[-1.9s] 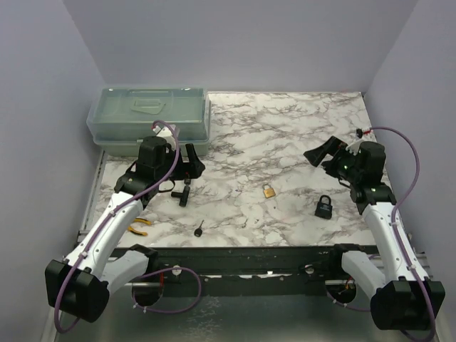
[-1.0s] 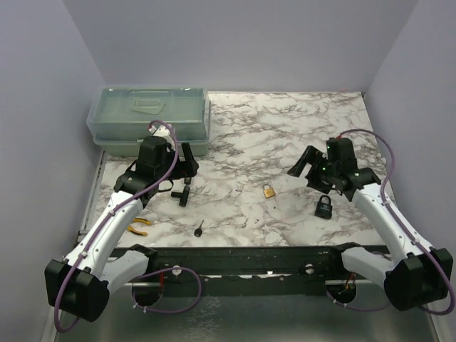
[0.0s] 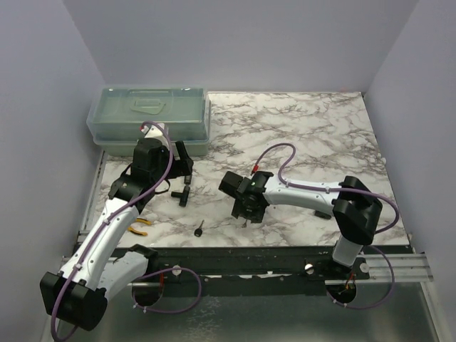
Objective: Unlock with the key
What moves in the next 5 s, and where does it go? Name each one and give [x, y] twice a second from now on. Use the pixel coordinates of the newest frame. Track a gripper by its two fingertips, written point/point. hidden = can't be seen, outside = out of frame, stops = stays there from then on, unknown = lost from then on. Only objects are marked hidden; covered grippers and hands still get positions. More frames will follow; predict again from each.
small silver key: [244, 224] hidden [244, 225] hidden hidden [237, 203] stops
robot's left gripper: [170, 164]/[192, 161] [170, 164]/[192, 161] [170, 163]/[191, 161] [170, 163]/[192, 161] [186, 171]/[205, 168] [209, 190]/[222, 179] [230, 197]/[238, 188] [234, 196]/[239, 191] [233, 197]/[238, 193] [234, 198]/[238, 195] [236, 197]/[236, 197]
robot's right gripper: [239, 217]/[252, 221] [243, 223]/[249, 225] [245, 225]/[245, 225] [250, 223]/[250, 223] [244, 211]/[244, 211] [241, 204]/[241, 204] [235, 207]/[235, 207] stops

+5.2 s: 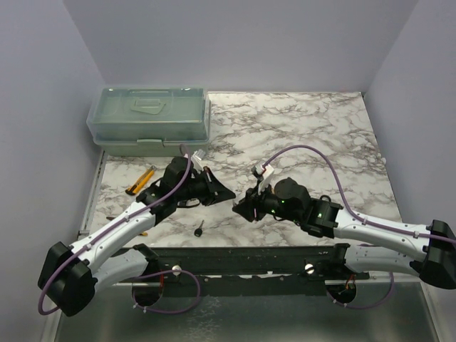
small silver key: [234, 202] [227, 188] [227, 181] [231, 170] [230, 169] [230, 168] [231, 166] stops
robot's left gripper: [235, 195]/[235, 195] [226, 179]/[226, 179] [228, 171]/[228, 171] [232, 159]/[232, 159] [231, 158]/[231, 158] [228, 157]/[228, 157] [231, 153]/[231, 153] [235, 153]/[235, 153] stops
robot's right gripper: [233, 207]/[239, 202] [235, 198]/[251, 188] [236, 194]/[249, 186] [229, 179]/[238, 171] [231, 171]/[237, 164] [247, 153]/[249, 148] [237, 168]/[236, 163] [237, 167]/[236, 162] [235, 166]/[234, 163] stops

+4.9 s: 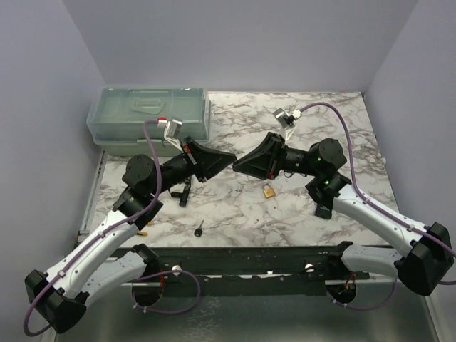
small silver key: [234, 165] [231, 165] [231, 165] [231, 165] [231, 165] [232, 165] [258, 165] [287, 160] [311, 157] [311, 163] [310, 167]
robot's left gripper: [235, 155]/[235, 155] [232, 154]/[232, 154] [232, 153]/[232, 153] [231, 153]/[231, 153] [231, 154]/[231, 154] [226, 154]/[232, 159] [220, 157]/[235, 158] [233, 179]/[250, 173] [257, 186]/[275, 182] [258, 189]/[276, 186] [258, 193]/[275, 190]
robot's right gripper: [234, 167]/[233, 165] [234, 168]/[233, 165] [232, 169]/[231, 166] [231, 169]/[231, 166] [231, 168]/[230, 167] [232, 167]/[232, 167] [259, 167]/[259, 167] [289, 164]/[289, 164] [313, 161]/[313, 161] [312, 166]/[313, 166] [311, 171]/[311, 171]

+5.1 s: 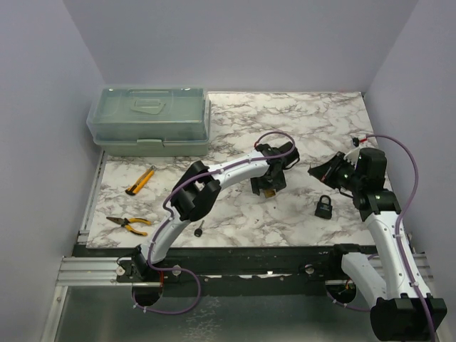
small silver key: [310, 168] [309, 169] [309, 169] [308, 170] [307, 170] [307, 170] [305, 171] [302, 173] [295, 176] [274, 180] [254, 180]
brass padlock: [269, 191] [266, 191] [263, 192] [258, 193] [256, 194] [253, 193] [251, 193] [247, 193] [241, 182] [239, 171] [238, 167]
robot's left gripper: [258, 193]/[275, 190] [259, 193]/[271, 191] [258, 193]/[267, 191] [250, 195]/[262, 193] [247, 195]/[263, 194] [248, 196]/[258, 195] [249, 196]/[258, 195] [243, 196]/[252, 195] [237, 181]/[246, 179] [233, 171]/[241, 166] [234, 168]/[241, 163]
robot's right gripper: [311, 171]/[311, 171] [311, 172]/[311, 172] [310, 172]/[310, 172] [308, 173]/[308, 173] [308, 173]/[308, 173] [308, 174]/[308, 174] [307, 174]/[307, 174] [303, 176]/[303, 176] [298, 179]/[298, 179] [271, 187]/[271, 187] [255, 183]/[255, 183]

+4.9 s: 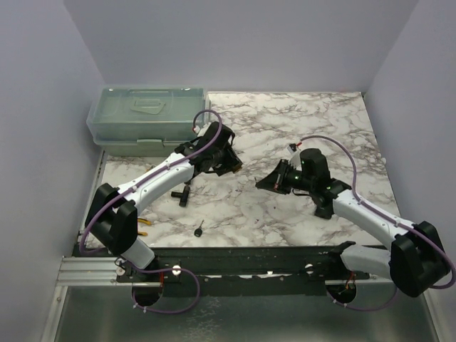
small silver key: [256, 182] [249, 175] stops
brass padlock: [237, 167] [242, 167] [244, 166] [243, 166] [244, 167] stops
robot's left gripper: [232, 168]/[240, 163] [239, 169]/[246, 164] stops
robot's right gripper: [257, 185]/[257, 185] [250, 179]/[250, 179] [248, 179]/[248, 179] [248, 178]/[248, 178] [249, 177]/[249, 177] [249, 176]/[250, 176] [249, 174]/[249, 174] [249, 174]/[249, 174] [249, 173]/[249, 173] [247, 170]/[252, 172] [250, 173]/[253, 175]

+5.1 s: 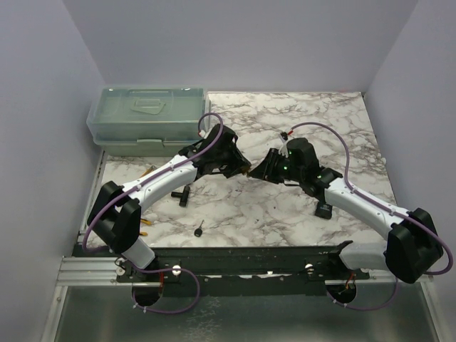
small silver key: [248, 174] [248, 174] [248, 173] [247, 170] [248, 166] [250, 164] [255, 162] stops
brass padlock: [245, 169] [245, 169] [245, 168] [244, 166] [246, 161] [250, 157] [252, 156] stops
robot's left gripper: [243, 170]/[250, 164] [243, 170]/[250, 164] [243, 170]/[250, 164] [241, 168]/[248, 162] [244, 161]/[250, 156] [248, 158]/[255, 153] [249, 156]/[255, 151] stops
robot's right gripper: [250, 174]/[253, 175] [250, 175]/[252, 176] [250, 174]/[250, 174] [248, 171]/[248, 171] [248, 166]/[249, 166] [250, 168]/[254, 166] [256, 169]/[264, 167] [255, 166]/[261, 165] [255, 160]/[260, 160] stops

